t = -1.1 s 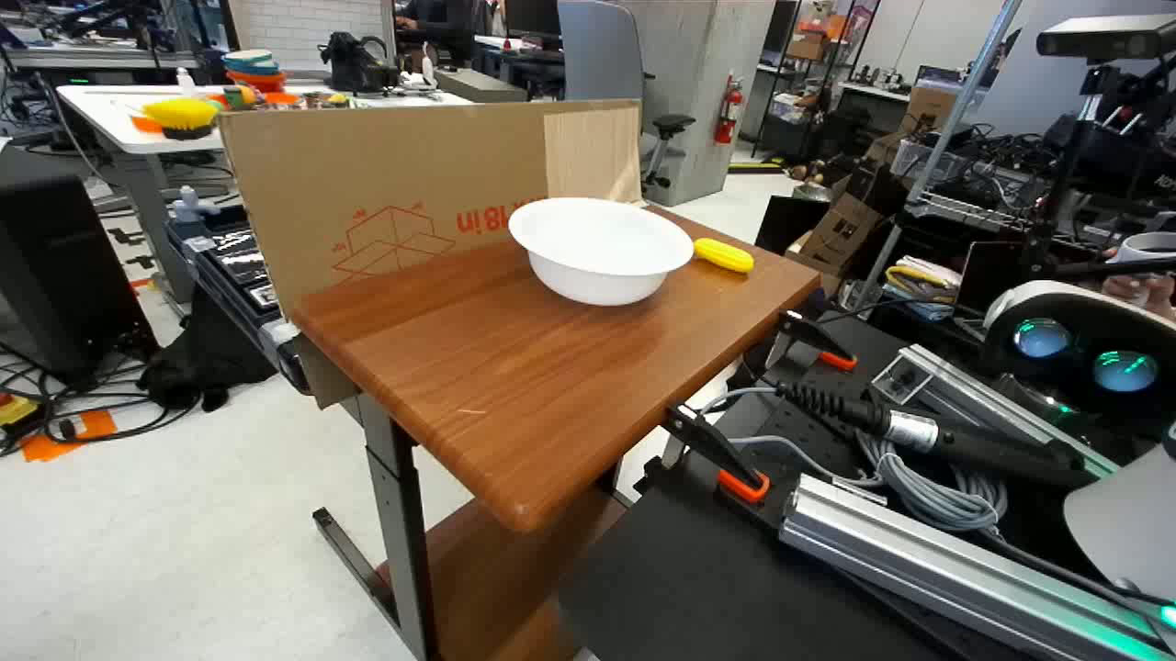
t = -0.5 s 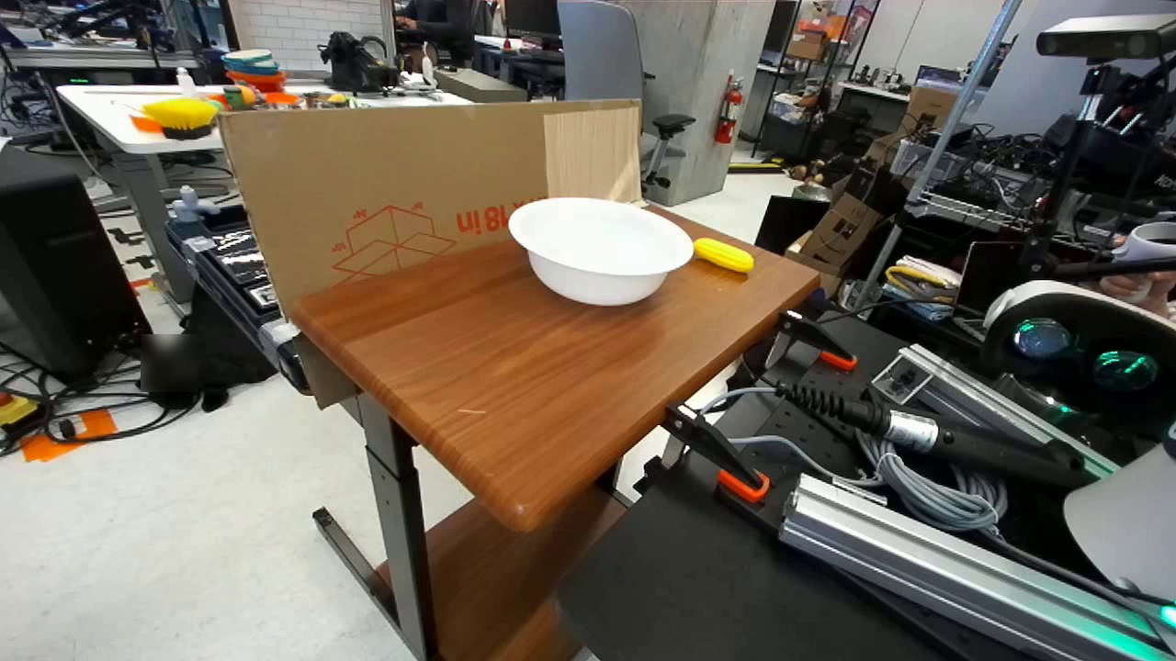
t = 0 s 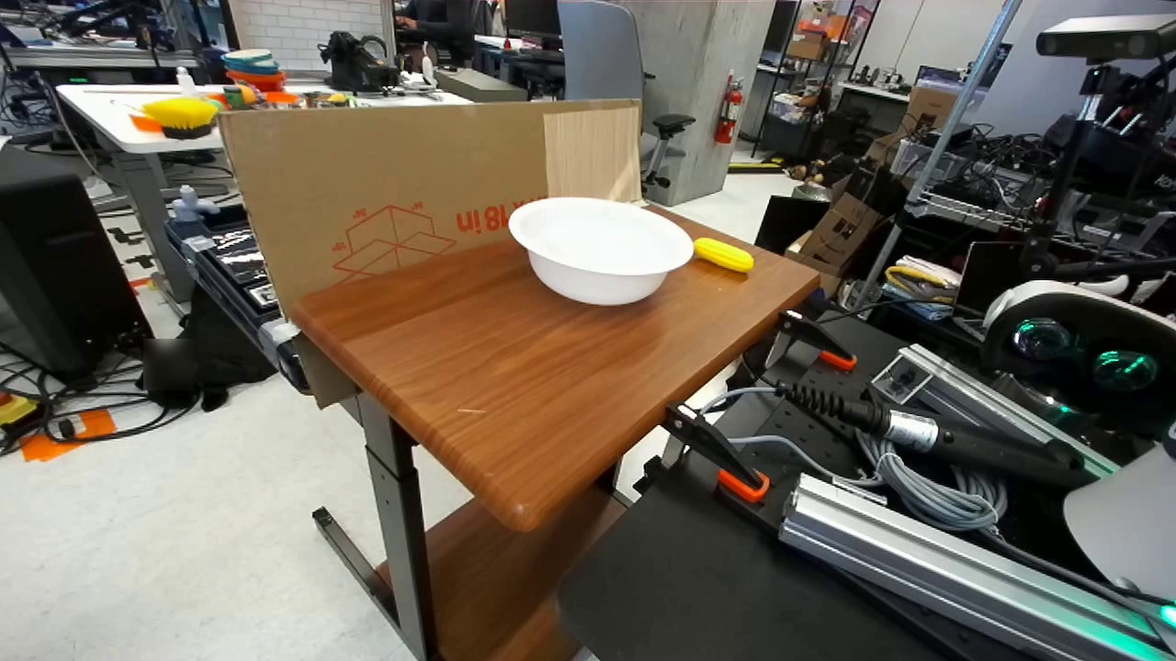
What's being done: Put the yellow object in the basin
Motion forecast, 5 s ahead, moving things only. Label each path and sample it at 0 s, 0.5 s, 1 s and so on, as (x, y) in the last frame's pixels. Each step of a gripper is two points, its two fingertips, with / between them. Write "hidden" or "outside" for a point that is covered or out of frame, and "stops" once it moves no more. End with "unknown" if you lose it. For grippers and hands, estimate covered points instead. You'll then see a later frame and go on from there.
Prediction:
yellow toy corn cob: (724, 255) (724, 255) (724, 255) (724, 255) (724, 255) (724, 255) (724, 255) (724, 255) (725, 255) (710, 220) (679, 206)
gripper: outside (771, 13)/outside (778, 111)/(727, 118) (751, 103)/(704, 113) (772, 155)/(735, 177) (756, 196)/(719, 217) (741, 222)/(701, 239) (740, 239)/(697, 253) (734, 255)/(706, 263) (719, 238)/(703, 241) (663, 165)/(645, 166)

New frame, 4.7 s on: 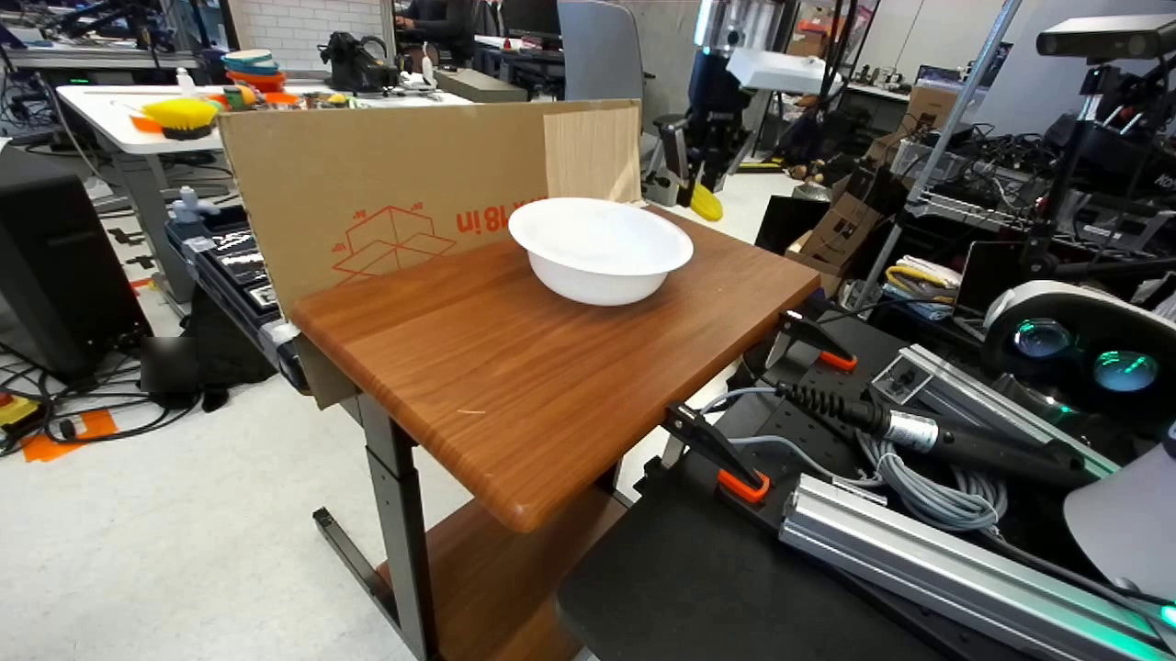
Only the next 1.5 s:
yellow toy corn cob: (700, 198) (661, 212) (621, 226) (595, 235)
gripper: (702, 203)/(684, 205) (626, 158)/(606, 159) (600, 203)/(579, 205) (602, 240)/(572, 245)

